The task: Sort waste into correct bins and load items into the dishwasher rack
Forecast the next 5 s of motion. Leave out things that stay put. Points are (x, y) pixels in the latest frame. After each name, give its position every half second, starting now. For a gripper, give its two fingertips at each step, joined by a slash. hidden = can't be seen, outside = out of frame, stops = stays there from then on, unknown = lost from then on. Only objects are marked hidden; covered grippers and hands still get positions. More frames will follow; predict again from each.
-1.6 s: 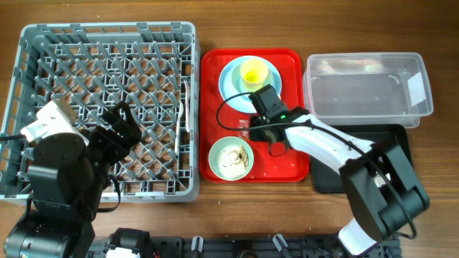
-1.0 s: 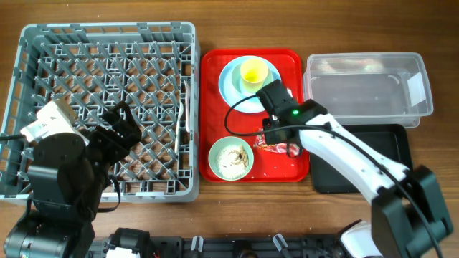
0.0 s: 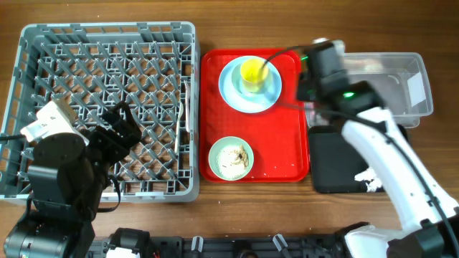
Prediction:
crumpled white napkin: (372, 178) (372, 178) (372, 178) (372, 178) (374, 167) (375, 141) (366, 116) (360, 101) stops
mint green bowl: (231, 158) (231, 158) (231, 158) (231, 158) (231, 158) (231, 158) (231, 158) (231, 158) (231, 158) (231, 158) (240, 155)
rice and food scraps: (232, 161) (232, 161) (232, 161) (232, 161) (232, 161) (232, 161) (232, 161) (232, 161) (232, 161) (232, 161) (241, 157)
robot's right gripper: (317, 81)/(317, 81) (338, 74)/(356, 87) (372, 120)/(396, 143) (384, 164)/(389, 182) (381, 164)/(383, 176) (402, 98)/(402, 99) (367, 71)/(387, 94) (358, 123)/(396, 129) (340, 142)/(346, 142) (249, 153)/(257, 147) (241, 151)/(244, 149)

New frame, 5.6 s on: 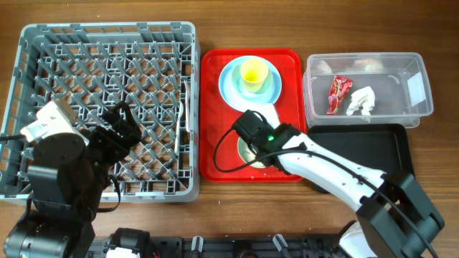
mint green bowl: (259, 147) (267, 147) (264, 145) (264, 145) (264, 144) (266, 144) (305, 143) (361, 140) (368, 142) (358, 140) (350, 140)
rice and food scraps: (260, 149) (268, 150) hidden hidden hidden hidden hidden (362, 154) (371, 168) (362, 166) (357, 164)
robot's right gripper: (281, 140)/(286, 137) (241, 151)/(252, 145) (238, 160)/(244, 156) (243, 152)/(244, 152) (241, 154)/(247, 151) (248, 155)/(248, 155) (277, 151)/(278, 151) (358, 129)/(358, 129) (364, 135)/(364, 135) stops

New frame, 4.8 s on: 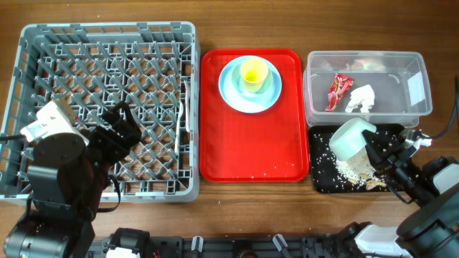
mint green bowl: (351, 139) (351, 140) (348, 117) (319, 98) (269, 128) (240, 146) stops
robot's left gripper: (89, 129)/(124, 103) (89, 129)/(124, 103) (89, 129)/(124, 103) (89, 129)/(124, 103) (89, 129)/(124, 103) (89, 129)/(124, 103) (87, 125)/(122, 99) (167, 116)/(197, 107) (262, 147)/(278, 152) (259, 147)/(267, 151) (255, 154)/(261, 157)
robot's right gripper: (363, 132)/(363, 133) (360, 135)/(360, 135) (381, 109)/(381, 109) (255, 122)/(256, 122) (225, 146)/(231, 144) (310, 111)/(322, 111) (380, 142)/(425, 154) stops

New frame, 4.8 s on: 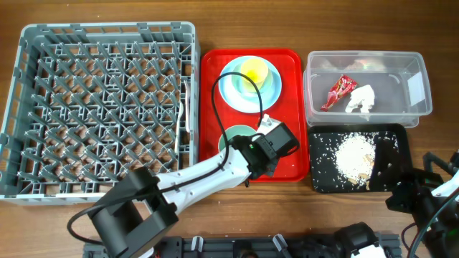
mint green bowl: (240, 146) hidden (213, 52) (188, 46) (173, 40) (177, 39) (177, 45) (163, 52) (158, 53) (154, 44) (150, 44)
robot's left gripper: (256, 151)/(264, 155) (257, 155)/(257, 155) (221, 50)/(221, 50) (170, 33)/(170, 33) (162, 31)/(162, 31) (173, 20)/(173, 20) (169, 33)/(169, 33) (151, 44)/(141, 22) (145, 44)/(135, 22) (142, 38)/(134, 16) (145, 71)/(155, 48)

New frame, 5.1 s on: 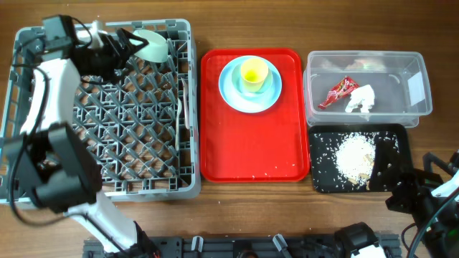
mint green bowl: (150, 46) (150, 46) (148, 54) (146, 57) (144, 56) (142, 55) (143, 57) stops
robot's left gripper: (134, 67)/(148, 44) (136, 46)/(142, 42) (150, 39)/(150, 39) (138, 50)/(139, 50) (188, 75)/(196, 73) (186, 80)/(194, 78) (190, 84)/(190, 84) (191, 88)/(191, 88) (181, 84)/(193, 83) (216, 49)/(227, 49) (263, 68)/(270, 69)

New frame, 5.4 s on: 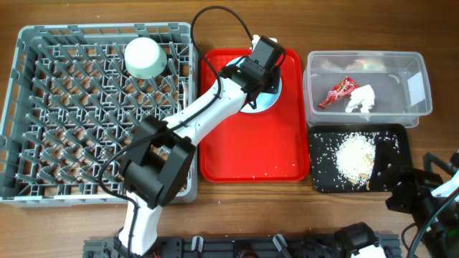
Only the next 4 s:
yellow cup: hidden hidden (180, 55) (177, 73) (162, 92) (163, 88) (161, 90) (156, 95) (152, 100)
robot's left gripper: (266, 74)/(269, 75) (263, 77)/(263, 77) (231, 34)/(231, 34) (167, 67)/(167, 67) (148, 82)/(148, 81) (147, 76)/(147, 76) (156, 81)/(156, 81) (149, 86)/(149, 86) (126, 98)/(136, 73)

